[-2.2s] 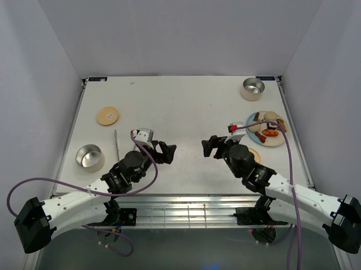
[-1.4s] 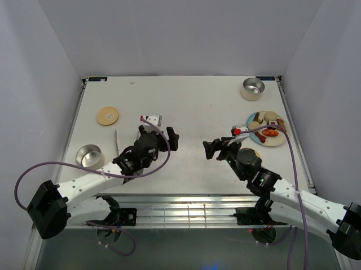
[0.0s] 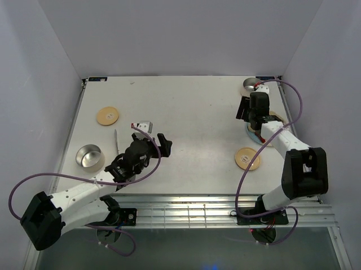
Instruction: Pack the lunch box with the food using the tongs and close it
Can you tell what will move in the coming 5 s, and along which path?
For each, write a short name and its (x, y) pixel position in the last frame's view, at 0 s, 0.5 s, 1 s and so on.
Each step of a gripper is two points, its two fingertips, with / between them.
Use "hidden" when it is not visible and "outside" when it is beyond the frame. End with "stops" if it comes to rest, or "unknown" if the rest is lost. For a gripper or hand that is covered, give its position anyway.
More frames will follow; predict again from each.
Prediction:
blue and cream food plate: (267, 128) (267, 128) (267, 128) (267, 128) (262, 128) (241, 127) (221, 126) (216, 125) (216, 125) (216, 125) (212, 125)
round beige bun: (254, 127) hidden hidden hidden hidden hidden hidden (205, 119) hidden hidden hidden
robot's right gripper: (240, 113)/(254, 116) (241, 127)/(249, 127) (243, 129)/(249, 129) (243, 130)/(249, 130) (239, 129)/(244, 128) (220, 123)/(224, 122) (186, 122)/(191, 120) (180, 120)/(185, 117) (197, 127)/(203, 124) (195, 132)/(201, 130) (190, 130)/(196, 128)

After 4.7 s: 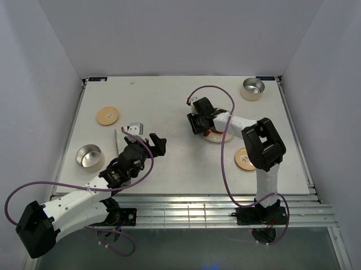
metal tongs: (125, 154) (125, 154) (125, 154) (125, 154) (125, 154) (125, 154) (126, 154) (129, 153) (131, 152) (133, 151) (134, 150)
robot's left gripper: (148, 139)/(165, 139) (148, 141)/(165, 140) (148, 138)/(165, 136) (125, 141)/(144, 137) (120, 156)/(138, 151) (115, 157)/(133, 153) (117, 161)/(134, 158) (125, 160)/(142, 156) (128, 160)/(144, 155) (128, 159)/(144, 154) (128, 156)/(144, 151)
robot's right gripper: (193, 132)/(199, 129) (186, 128)/(191, 126) (187, 121)/(195, 116) (188, 155)/(199, 143) stops

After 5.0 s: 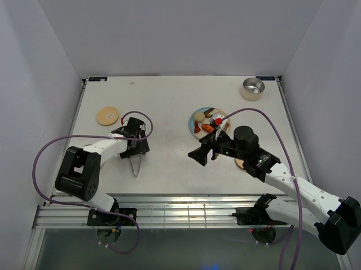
metal tongs: (134, 150) (135, 149) (141, 143) (143, 137) (144, 139) (146, 152) (149, 157) (150, 155) (149, 155) (147, 155) (148, 142)
robot's left gripper: (128, 156)/(144, 152) (131, 153)/(142, 150) (138, 148)/(147, 146) (140, 133)/(149, 132) (139, 145)/(148, 144) (145, 156)/(153, 155) (144, 160)/(155, 159) (143, 160)/(158, 158) (139, 161)/(156, 158) (141, 160)/(155, 158) (142, 155)/(151, 154)

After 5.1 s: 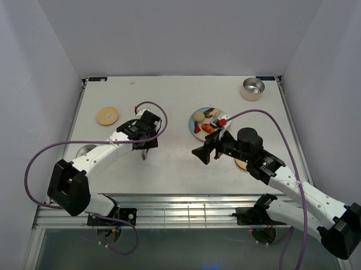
metal tongs: (148, 138) (147, 130) (162, 127) (178, 123) (190, 122) (191, 124) (191, 123) (192, 124) (191, 125) (190, 123) (184, 122)
robot's left gripper: (143, 146)/(153, 145) (143, 134)/(153, 134) (175, 128)/(185, 130) (184, 123)/(194, 126) (186, 122)/(196, 125) (186, 124)/(196, 127) (185, 123)/(196, 126) (185, 124)/(196, 127) (186, 125)/(196, 128) (185, 123)/(193, 125) (179, 118)/(186, 119)
robot's right gripper: (192, 150)/(204, 137) (192, 150)/(205, 137) (202, 150)/(215, 136) (207, 152)/(220, 137) (210, 153)/(223, 138) stops

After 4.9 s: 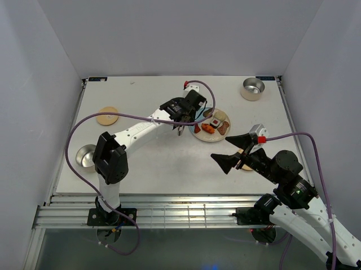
metal tongs: (187, 120) (170, 126) (120, 138) (102, 156) (99, 157) (97, 157) (97, 158) (97, 158) (98, 155) (106, 136) (149, 121)
robot's left gripper: (180, 118)/(188, 120) (162, 123)/(169, 123) (118, 137)/(124, 133) (101, 155)/(106, 150) (94, 159)/(97, 154) (91, 158)/(94, 154) (93, 159)/(97, 155) (95, 161)/(100, 156) (91, 161)/(100, 153) (105, 139)/(114, 133) (150, 123)/(160, 121)
robot's right gripper: (211, 153)/(224, 138) (211, 153)/(224, 138) (208, 155)/(221, 140) (208, 157)/(220, 141) (208, 157)/(220, 142) (207, 157)/(219, 142) (205, 157)/(217, 142) (205, 157)/(217, 142) (204, 157)/(217, 142) (204, 155)/(218, 142) (208, 144)/(225, 135)

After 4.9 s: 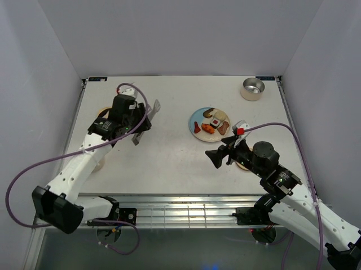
metal tongs: (146, 122) (172, 117) (200, 117) (209, 121) (209, 123) (209, 123) (207, 127) (206, 128) (206, 128) (205, 126) (192, 122)
robot's left gripper: (140, 126)/(150, 124) (166, 120)/(176, 121) (193, 113)/(203, 117) (208, 118)/(217, 124) (207, 117)/(216, 123) (207, 118)/(217, 124) (205, 123)/(215, 129) (205, 125)/(214, 130) (205, 125)/(212, 130) (203, 123)/(210, 127) (196, 117)/(203, 120)
robot's right gripper: (206, 151)/(221, 139) (219, 119)/(239, 116) (228, 124)/(248, 120) (232, 132)/(251, 125) (235, 136)/(254, 127) stops

